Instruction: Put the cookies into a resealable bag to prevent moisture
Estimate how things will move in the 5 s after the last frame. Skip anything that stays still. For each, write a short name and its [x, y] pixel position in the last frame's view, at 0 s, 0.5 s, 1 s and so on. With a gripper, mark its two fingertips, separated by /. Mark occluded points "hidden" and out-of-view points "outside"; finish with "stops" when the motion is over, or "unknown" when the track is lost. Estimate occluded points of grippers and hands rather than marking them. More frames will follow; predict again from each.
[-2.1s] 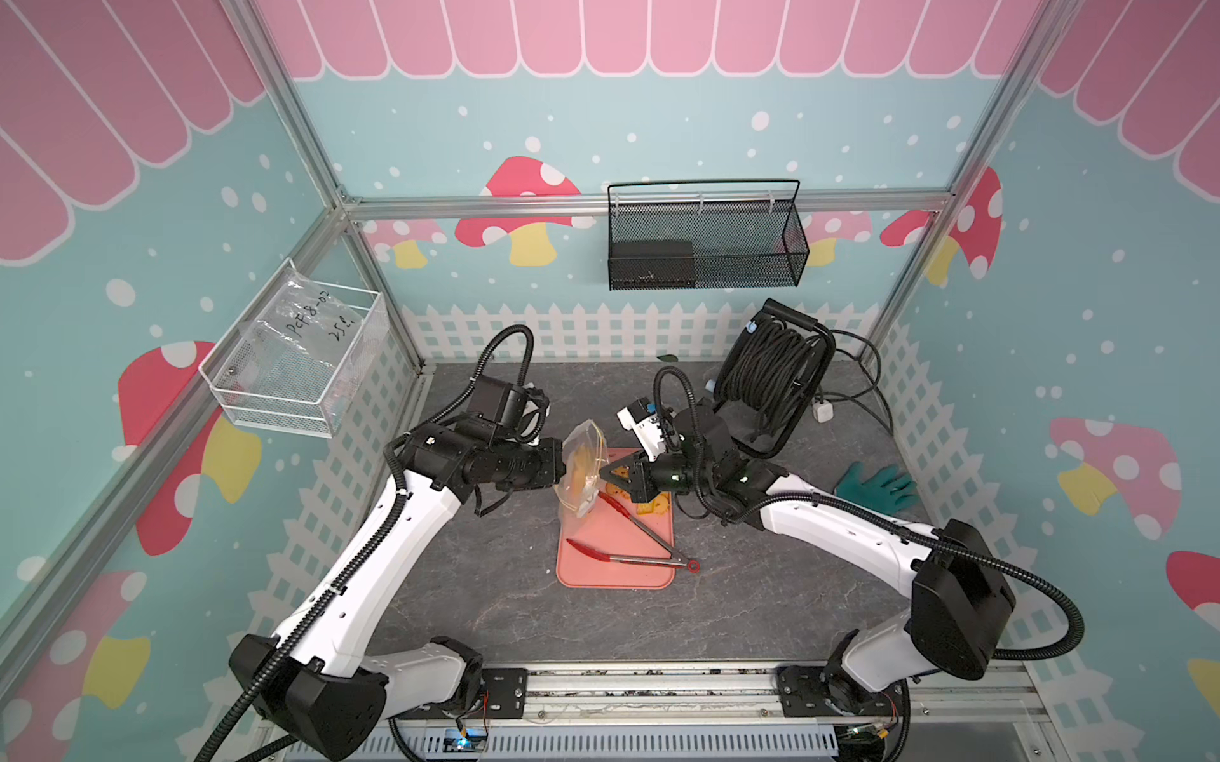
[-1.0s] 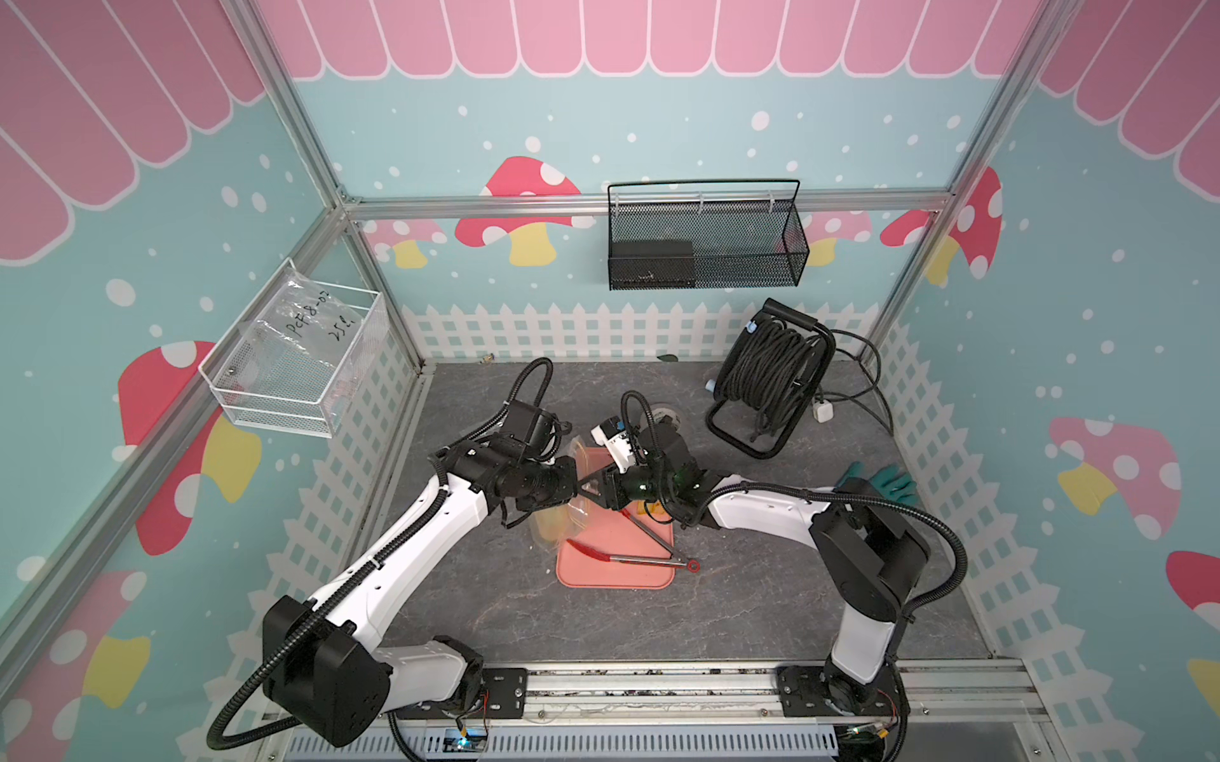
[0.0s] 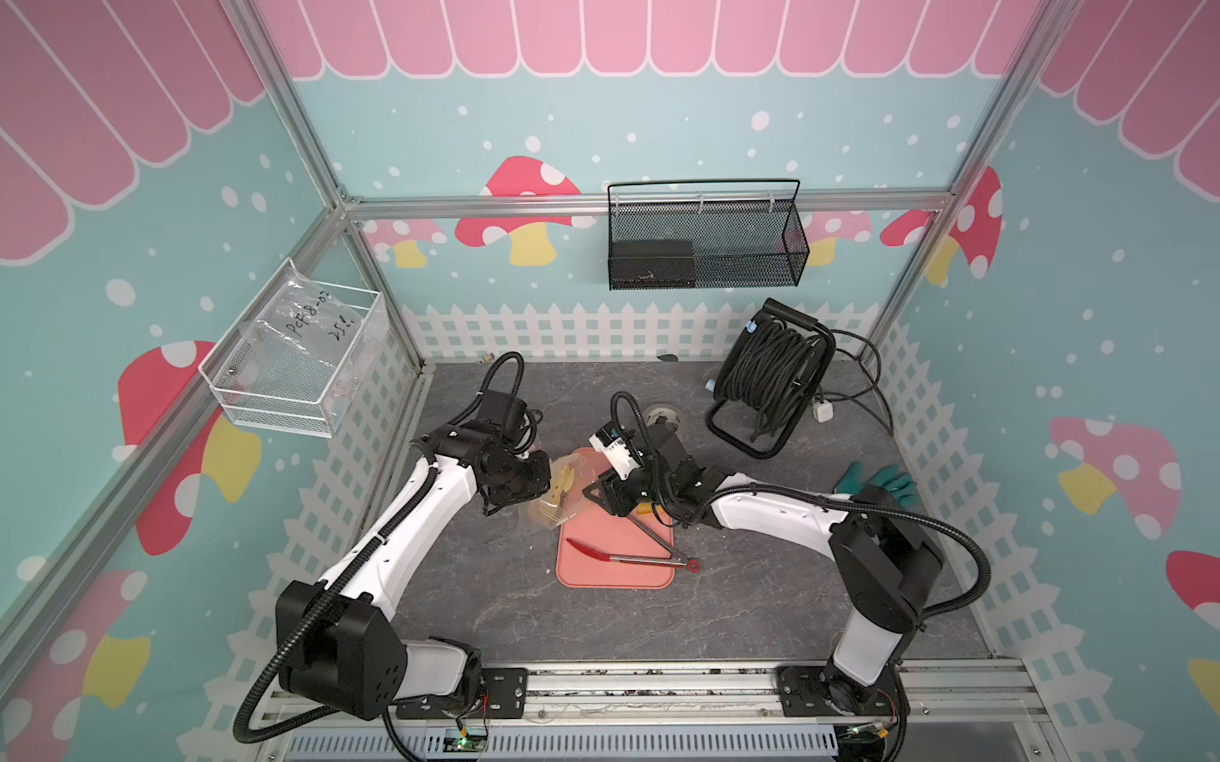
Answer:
red-tipped tongs: [631, 541] [631, 541] [631, 541] [640, 531] [654, 516] [669, 503] [681, 504] [674, 501] [671, 497] [657, 488] [645, 499]
round orange cookie: hidden [633, 490] [633, 490] [633, 490] [633, 490] [633, 490] [633, 490] [631, 490] [630, 486] [607, 508] [592, 528]
robot's right gripper: [585, 492]/[599, 480] [640, 551]/[663, 509] [635, 568]/[652, 522] [631, 568]/[644, 533] [635, 552]/[645, 528] [677, 524]/[689, 502] [681, 522]/[691, 499] [676, 519]/[686, 496] [676, 513]/[683, 495] [665, 501]/[671, 485] [652, 513]/[657, 497]

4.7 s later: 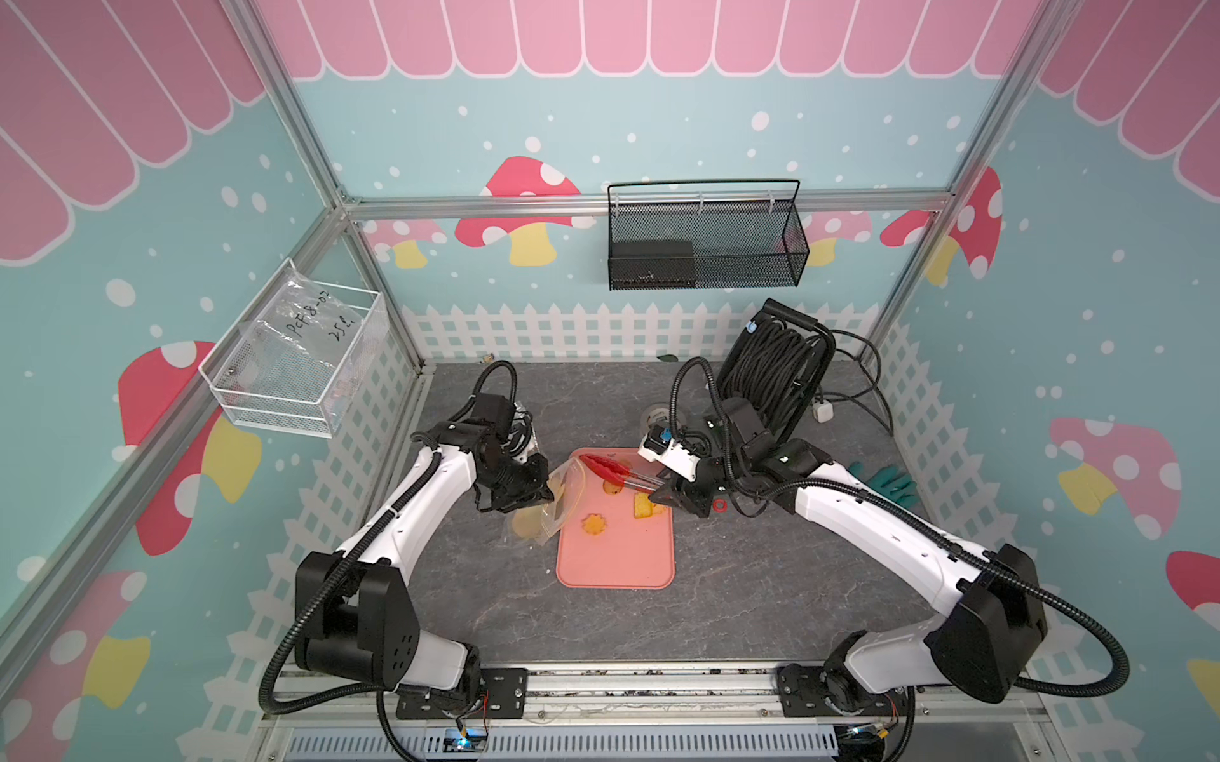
red-tipped tongs: [648, 484] [643, 509] [638, 534] [630, 526] [622, 508] [614, 491] [618, 480] [661, 480] [657, 488] stops
round orange cookie: [593, 524] [591, 530] [589, 536] [581, 521] [571, 502] [560, 482] [515, 533] [522, 526] stops
robot's right gripper: [650, 498]/[656, 483] [662, 548]/[668, 526] [650, 558]/[656, 530] [643, 549]/[646, 529] [645, 524]/[649, 505] [621, 507]/[625, 489] [623, 500]/[631, 473] [667, 499]/[679, 471] [665, 514]/[673, 490] stops

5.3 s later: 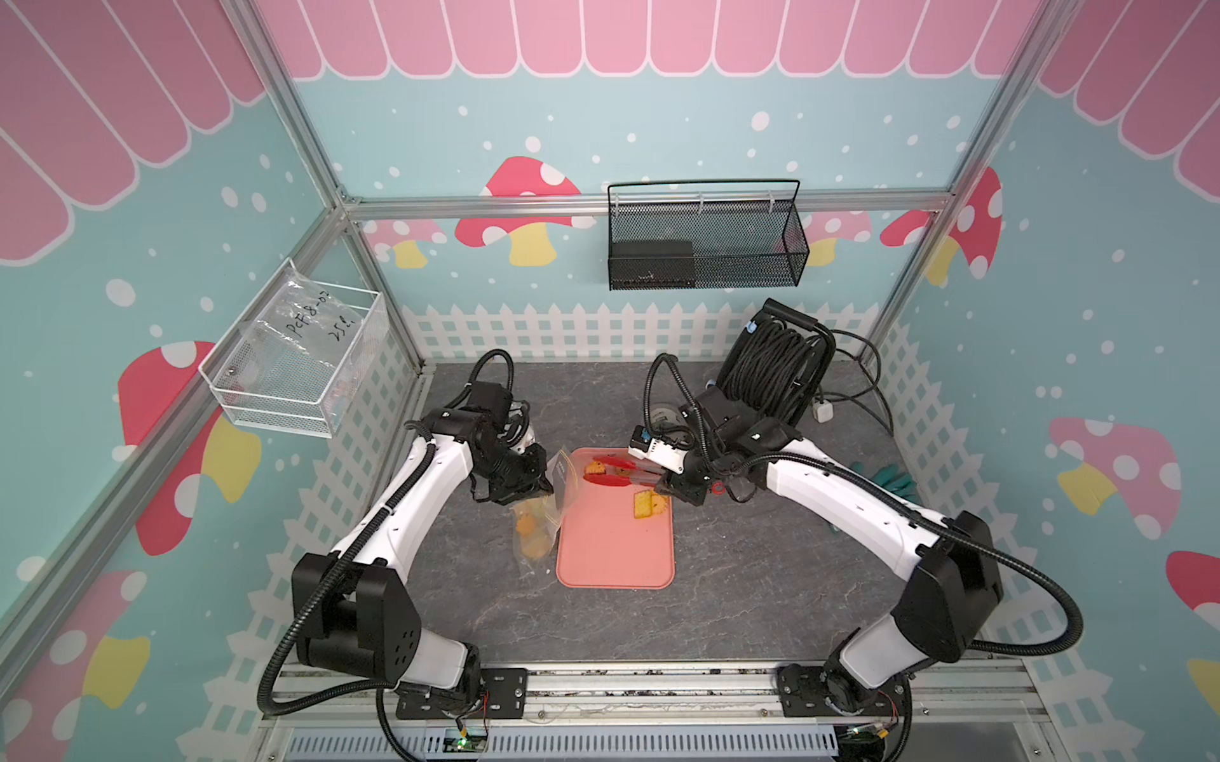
red-tipped tongs: [650, 478] [628, 481] [656, 480] [670, 478] [662, 479] [654, 468] [636, 470] [652, 480] [683, 484] [689, 503] [686, 508]
round orange cookie: [595, 467] [546, 506] [534, 511] stops
swirled orange cookie: [621, 467] [621, 467] [621, 467] [621, 467] [620, 468] [606, 452] [576, 453] [553, 490] [545, 507] stops
robot's right gripper: [657, 490]/[663, 473] [631, 497]/[637, 476] [663, 479]/[674, 454] [673, 496]/[686, 474] [665, 494]/[674, 477] [669, 478]/[676, 464] [640, 483]/[645, 467] [632, 497]/[640, 472] [713, 538]/[723, 507] [702, 532]/[710, 500] [691, 525]/[697, 497]

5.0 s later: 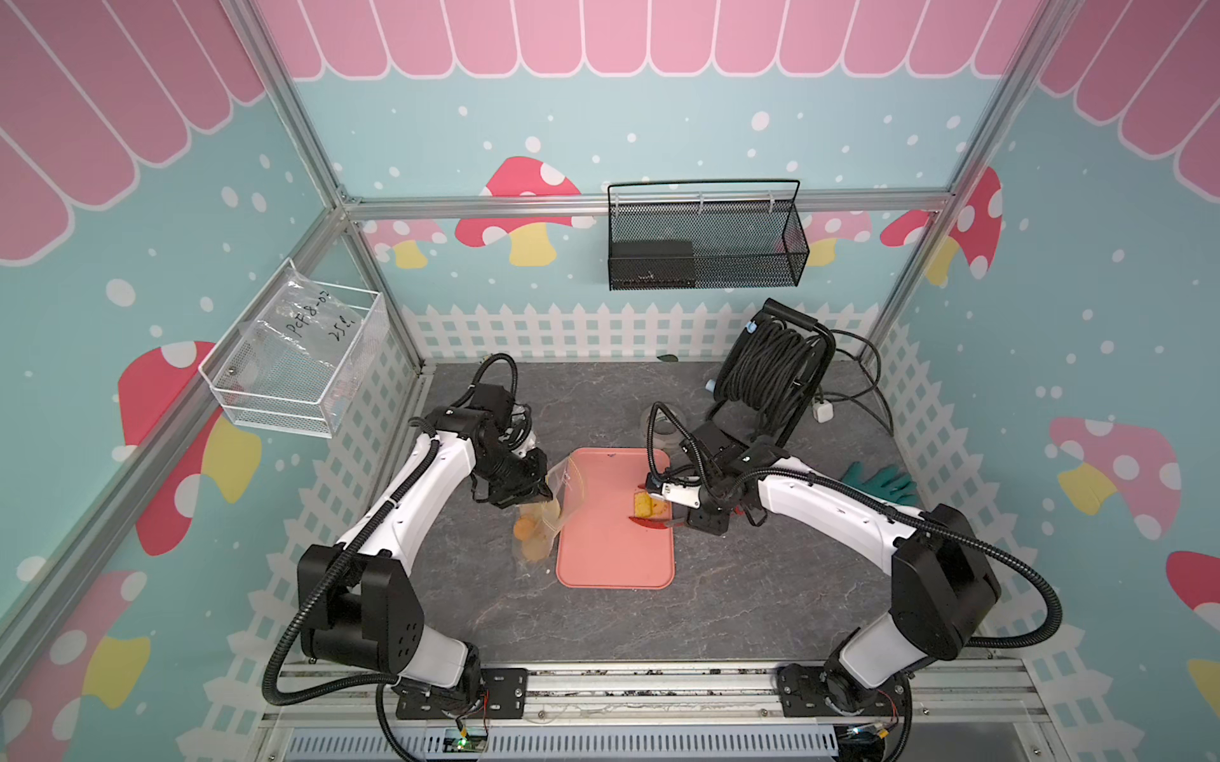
red-tipped tongs: [686, 509] [680, 500] [649, 490] [646, 490] [695, 488] [699, 499] [699, 511] [693, 508] [653, 473] [636, 480] [672, 478]
square yellow cookie: [642, 505] [636, 494] [594, 482] [560, 495] [550, 519] stops
small orange cookie: [658, 503] [658, 503] hidden hidden [658, 503] [657, 505] [656, 507] [652, 503] [591, 460] [559, 498] [551, 509]
robot's right gripper: [691, 525]/[697, 497] [691, 516]/[695, 497] [658, 483]/[663, 463] [629, 509]/[634, 477] [697, 500]/[709, 468] [711, 528]/[717, 503] [705, 529]/[711, 504] [706, 524]/[710, 505] [657, 483]/[662, 466] [629, 508]/[634, 479] [692, 515]/[703, 489]

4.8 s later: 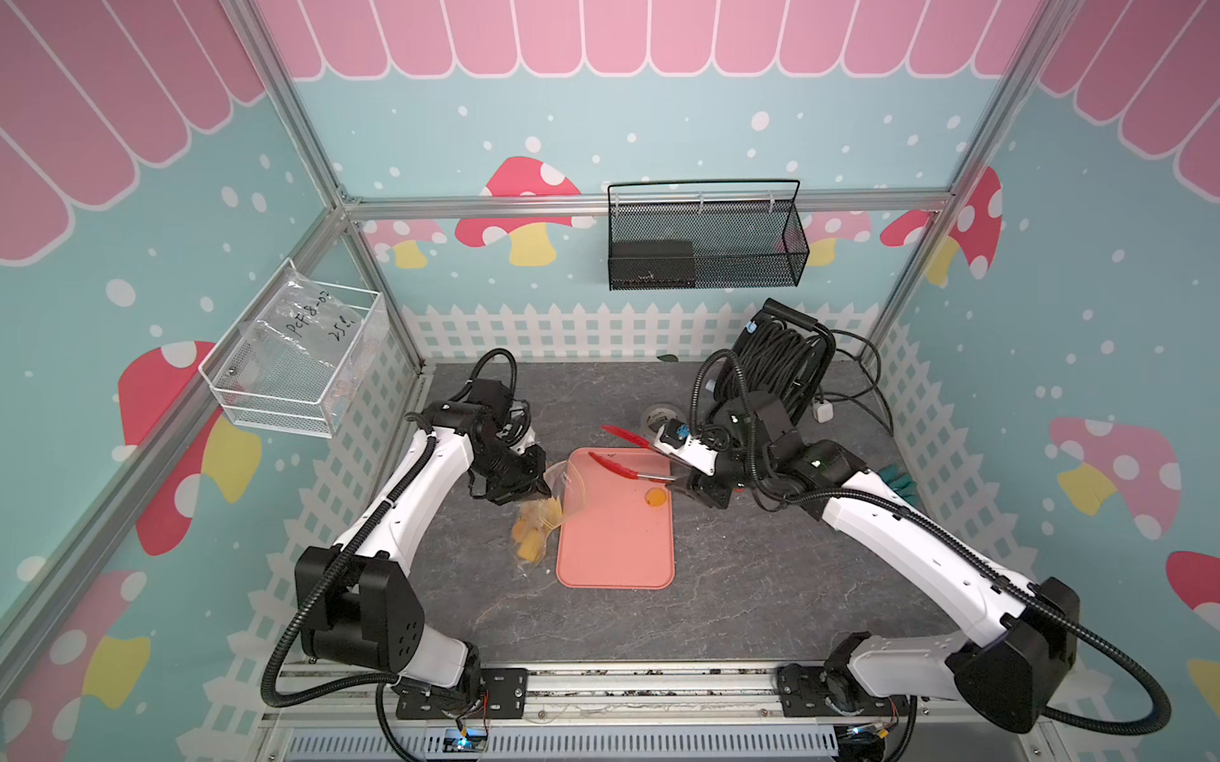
red-tipped tongs: [665, 469] [680, 490] [690, 504] [666, 482] [668, 490] [671, 502] [651, 525] [631, 520] stops
square yellow cookie: [549, 520] [549, 520] [549, 520] [549, 520] [548, 520] [548, 521] [551, 537] [548, 550] stops
round orange cookie: [658, 495] [656, 497] [651, 497] [603, 470] [575, 488] [550, 505] stops
robot's left gripper: [549, 495]/[549, 495] [549, 495]/[549, 495] [549, 496]/[549, 496] [549, 496]/[549, 496] [547, 496]/[547, 496] [544, 496]/[544, 496] [534, 501]/[534, 501] [539, 500]/[539, 500] [525, 508]/[525, 508] [528, 501]/[528, 501] [531, 497]/[531, 497]
robot's right gripper: [666, 486]/[676, 459] [701, 521]/[710, 496] [701, 520]/[708, 502] [656, 488]/[662, 472] [625, 507]/[633, 482] [675, 525]/[685, 499] [646, 547]/[659, 515] [624, 525]/[643, 484] [567, 554]/[579, 519] [547, 526]/[561, 500] [550, 517]/[554, 510]

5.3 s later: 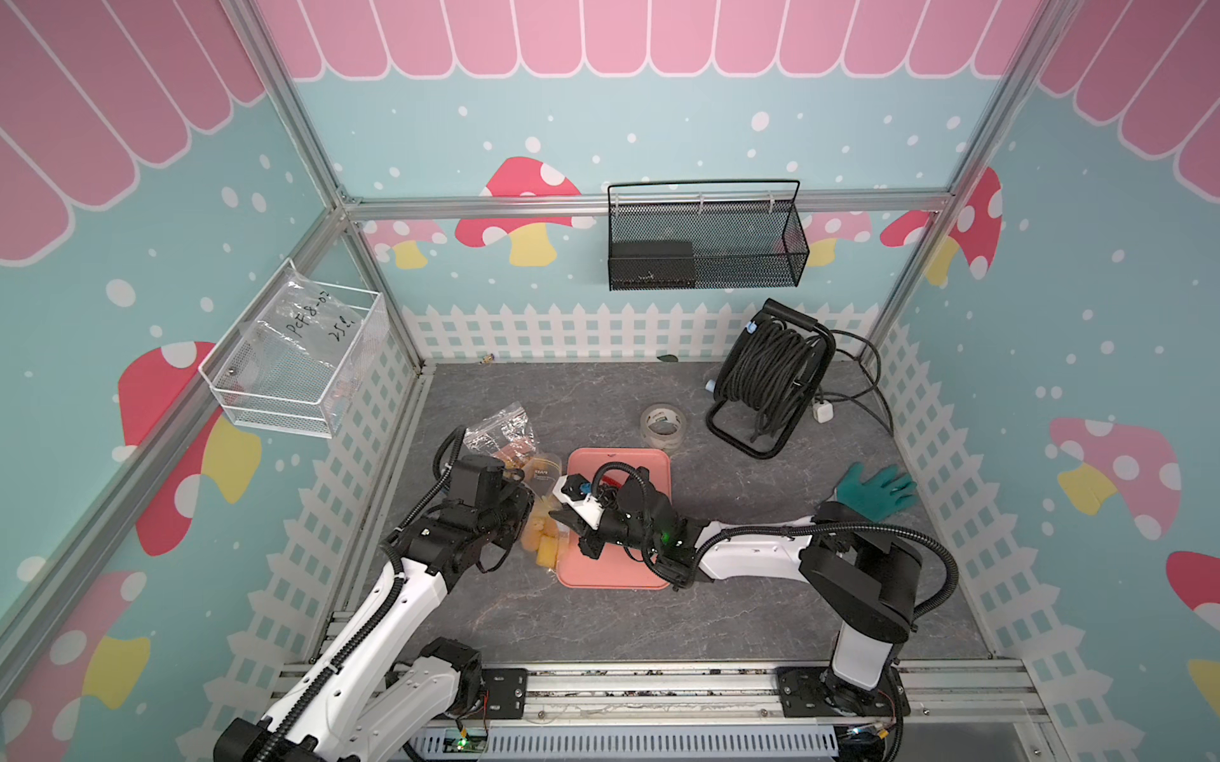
clear resealable bag: [543, 518] [526, 522] [562, 573] [595, 581] [596, 581] [598, 579] [599, 577] [600, 577] [607, 576] [613, 575] [618, 575]
large round cookie: [534, 539] [530, 545] [560, 594] [587, 602] [591, 602] [596, 602] [599, 602] [600, 602] [603, 603] stops
round orange cookie: [536, 531] [528, 535] [564, 587] [581, 591] [587, 591] [593, 592] [597, 592] [599, 592] [602, 593] [607, 595] [612, 596]
round orange cookie: [539, 526] [526, 528] [551, 585] [574, 598] [578, 595] [582, 591] [585, 589] [585, 589] [590, 589] stops
swirled orange cookie: [545, 533] [538, 547] [578, 598] [595, 604] [599, 605] [605, 605] [608, 606] [610, 606] [613, 607] stops
square yellow cookie: [547, 551] [545, 558] [599, 585] [614, 598] [619, 598] [625, 597] [629, 596] [629, 596] [633, 597] stops
small orange cookie: [549, 522] [532, 530] [578, 579] [602, 585] [607, 584] [612, 582] [616, 581] [618, 581] [621, 581] [626, 581] [631, 583]
round orange cookie: [545, 512] [524, 516] [566, 573] [593, 581] [597, 580] [601, 580] [604, 579] [606, 579] [609, 580] stops
robot's left gripper: [530, 501]/[532, 494] [467, 461]/[484, 445] [518, 451]/[537, 452] [595, 521]/[609, 549] [619, 528]/[623, 557] [628, 540]/[628, 545] [628, 544]/[628, 544] [627, 536]/[628, 548] [628, 542]/[628, 542] [618, 539]/[618, 544] [604, 539]/[604, 540]
robot's right gripper: [551, 512]/[551, 511] [534, 517]/[534, 516] [581, 547]/[581, 546] [626, 555]/[626, 554] [630, 548]/[630, 548] [634, 542]/[634, 541] [636, 544]/[636, 535] [635, 539]/[634, 538] [639, 537]/[639, 536] [645, 536]/[645, 535] [653, 532]/[653, 531]

